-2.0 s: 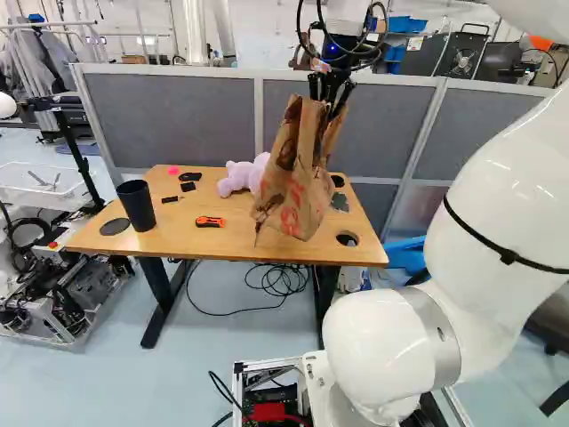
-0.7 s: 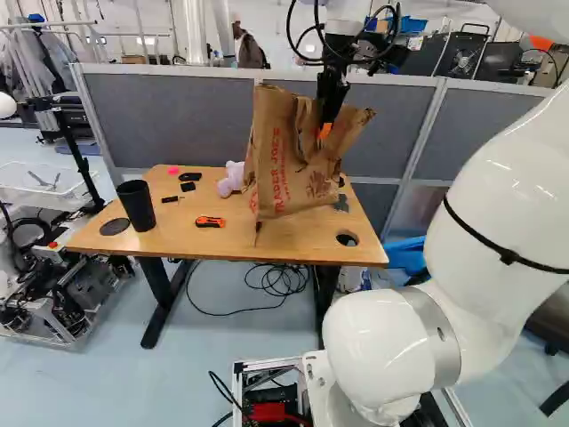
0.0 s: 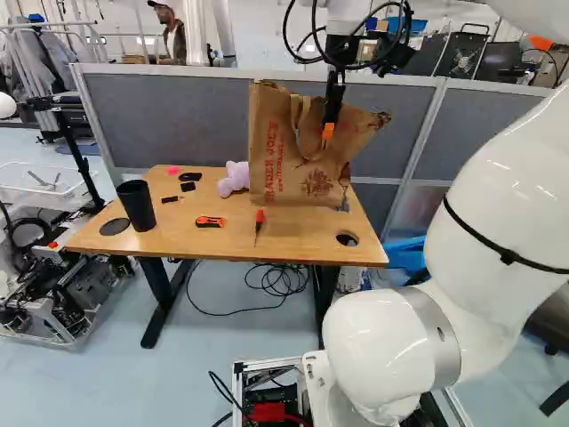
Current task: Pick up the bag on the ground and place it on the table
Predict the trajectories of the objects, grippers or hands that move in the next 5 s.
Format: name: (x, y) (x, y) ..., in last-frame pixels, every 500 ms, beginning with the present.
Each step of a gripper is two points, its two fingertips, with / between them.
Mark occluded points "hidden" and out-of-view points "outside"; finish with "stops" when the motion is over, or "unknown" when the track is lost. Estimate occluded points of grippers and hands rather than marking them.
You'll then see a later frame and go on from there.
brown Trader Joe's paper bag: (307, 147) (310, 148) (313, 154) (320, 167) (329, 180) (332, 194) (330, 199) stops
robot's right gripper: (324, 139)/(325, 140) (326, 140)/(326, 141) (329, 145)/(328, 146) (333, 157)/(332, 158) (343, 169)/(342, 170) (345, 185)/(344, 185) (343, 191)/(343, 192) (345, 186)/(341, 195) (347, 177)/(338, 193) (350, 166)/(341, 184) (352, 152)/(343, 172)

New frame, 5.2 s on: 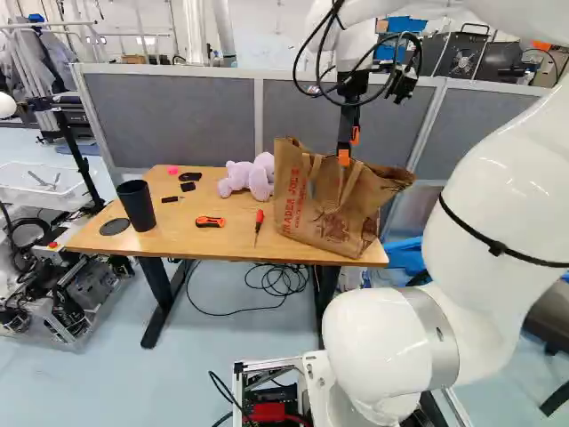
brown Trader Joe's paper bag: (333, 199) (333, 199) (333, 199) (333, 198) (328, 191) (323, 184) (317, 177) (305, 173) (295, 169) (289, 163) (289, 162)

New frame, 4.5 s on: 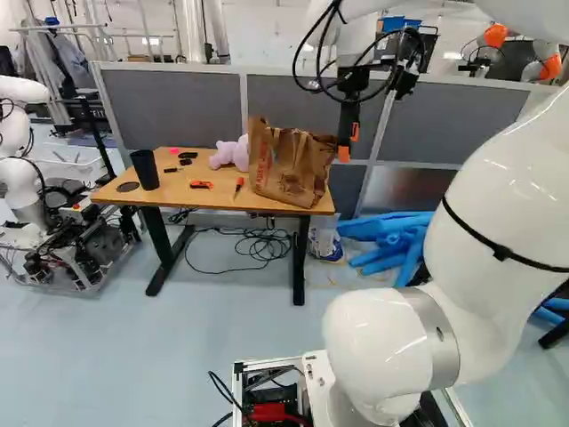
robot's right gripper: (350, 143)/(341, 164) (350, 143)/(341, 164) (348, 144)/(341, 166) (342, 147)/(339, 171) (332, 151)/(336, 178) (321, 156)/(332, 186) (309, 162)/(329, 192) (300, 168)/(327, 195) (294, 176)/(327, 195) (293, 182)/(328, 193) (293, 187)/(330, 192)

